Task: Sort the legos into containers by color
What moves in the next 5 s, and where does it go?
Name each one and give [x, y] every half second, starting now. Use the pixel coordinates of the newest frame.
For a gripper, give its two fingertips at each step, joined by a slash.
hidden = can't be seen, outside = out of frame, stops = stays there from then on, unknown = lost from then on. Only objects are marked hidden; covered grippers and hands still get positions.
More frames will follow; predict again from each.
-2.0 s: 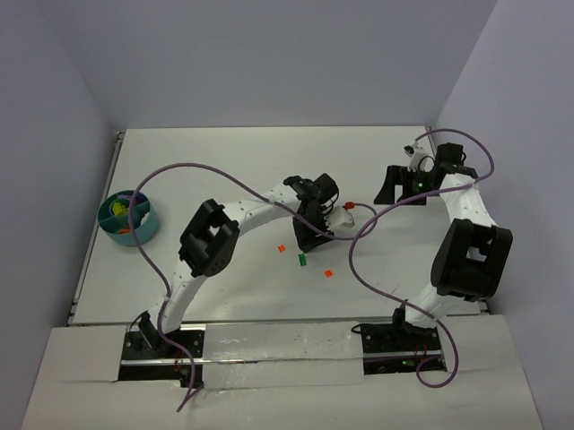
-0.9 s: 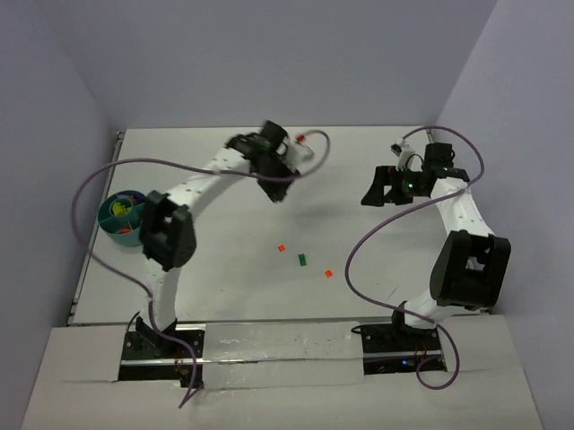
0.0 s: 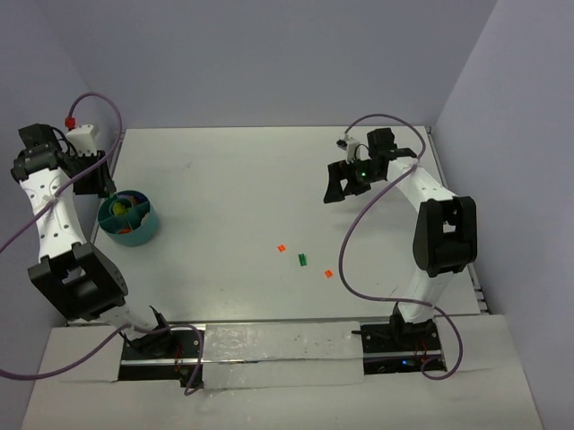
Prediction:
green lego brick: [111, 195] [94, 200] [98, 204] [101, 207] [104, 210] hidden hidden hidden hidden hidden hidden
robot's left gripper: [106, 188]/[116, 188] [89, 195]/[99, 195] [97, 203]/[106, 204] [103, 204]/[111, 204] [102, 204]/[113, 205] [99, 204]/[111, 204] [146, 162]/[158, 168] [284, 222]/[278, 242] [316, 236]/[301, 252] [314, 251]/[302, 260] [309, 256]/[299, 262]
robot's right gripper: [324, 201]/[342, 194] [323, 201]/[341, 194] [323, 202]/[341, 194] [323, 203]/[341, 195] [323, 203]/[341, 195] [322, 204]/[340, 196] [324, 204]/[342, 196] [355, 201]/[374, 198] [384, 197]/[404, 197] [386, 204]/[405, 203] [385, 206]/[404, 206]

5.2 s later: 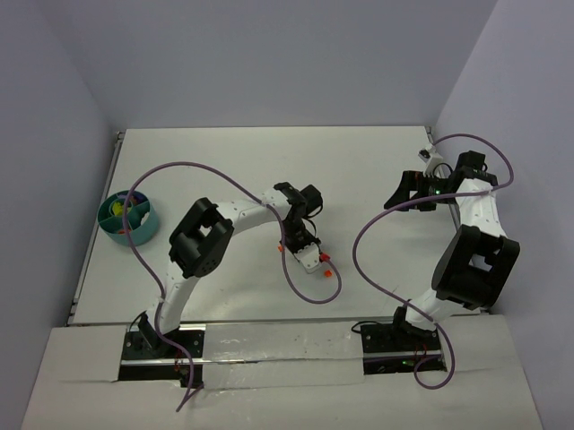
green lego brick: hidden hidden [177, 147] [136, 177] [95, 208] [99, 214] hidden hidden hidden hidden hidden
robot's left gripper: [304, 258]/[301, 260] [298, 211]/[297, 213] [153, 153]/[156, 154] [106, 190]/[109, 190] [96, 208]/[99, 208] [100, 212]/[103, 212] [100, 209]/[109, 210] [98, 154]/[120, 162] [255, 217]/[261, 229] [281, 217]/[274, 232] [292, 237]/[281, 247]
robot's right gripper: [385, 206]/[404, 206] [364, 206]/[383, 204] [324, 205]/[342, 198] [320, 199]/[338, 192] [320, 199]/[338, 193] [320, 198]/[339, 192] [321, 196]/[339, 190] [321, 197]/[339, 191] [336, 201]/[356, 198] [355, 201]/[375, 199] [359, 206]/[380, 202]

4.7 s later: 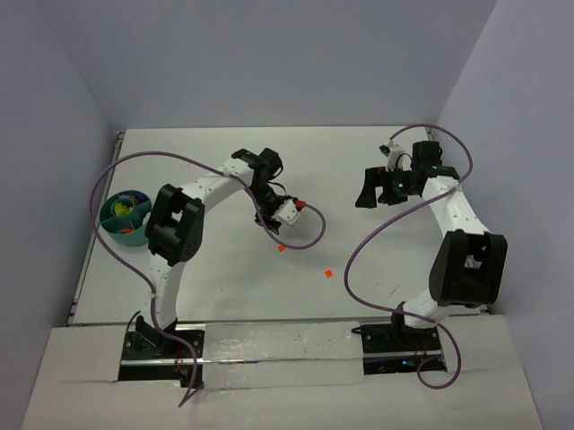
small orange lego: [282, 248] [282, 248] [282, 248] [282, 248] [233, 193] hidden [119, 230] [114, 228] [116, 221] hidden hidden
robot's left gripper: [290, 223]/[280, 235] [288, 243]/[277, 252] [287, 243]/[278, 251] [283, 250]/[281, 252] [225, 190]/[226, 192] [136, 212]/[138, 213] [120, 225]/[122, 225] [114, 225]/[116, 225] [115, 216]/[119, 216] [115, 221]/[120, 221] [120, 177]/[145, 190]
robot's right gripper: [357, 204]/[378, 200] [360, 207]/[381, 203] [360, 208]/[381, 204] [360, 208]/[381, 204] [347, 210]/[367, 202] [335, 208]/[353, 199] stops

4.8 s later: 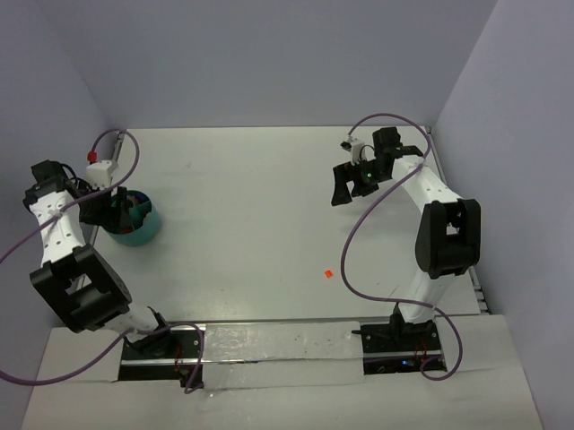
small orange lego: [328, 273] [328, 273] [328, 273] [328, 273] [328, 273] [329, 274] [290, 237] hidden [129, 236] [115, 229] [112, 224]
robot's left gripper: [109, 218]/[133, 221] [236, 183]/[240, 209] [323, 245]/[316, 262] [338, 260]/[331, 270] [335, 271]/[326, 280] [332, 274]/[328, 279] [305, 252]/[304, 254] [196, 200]/[197, 201] [136, 233]/[137, 233] [109, 227]/[111, 227] [115, 220]/[117, 220]
robot's right gripper: [332, 204]/[351, 196] [346, 202]/[365, 199] [377, 199]/[398, 202] [391, 207]/[411, 211] [391, 207]/[411, 209] [391, 208]/[411, 210] [381, 206]/[402, 205] [349, 203]/[368, 195] [342, 190]/[361, 183] stops

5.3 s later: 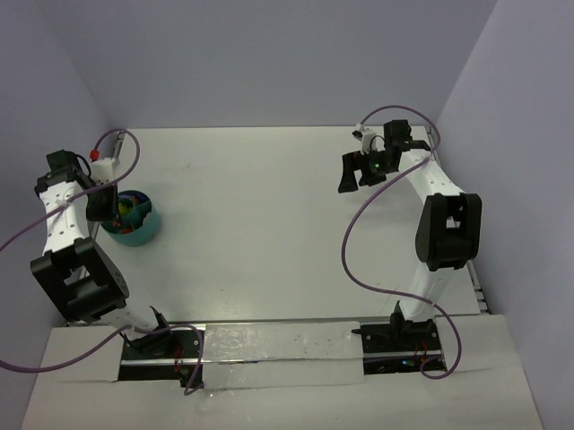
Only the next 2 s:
robot's left gripper: [119, 221]/[120, 221] [115, 223]/[125, 223] [101, 197]/[124, 201] [212, 161]/[236, 172] [223, 162]/[247, 165]
robot's right gripper: [339, 191]/[359, 184] [339, 191]/[359, 185] [340, 192]/[359, 185] [336, 170]/[357, 163] [323, 152]/[346, 147]

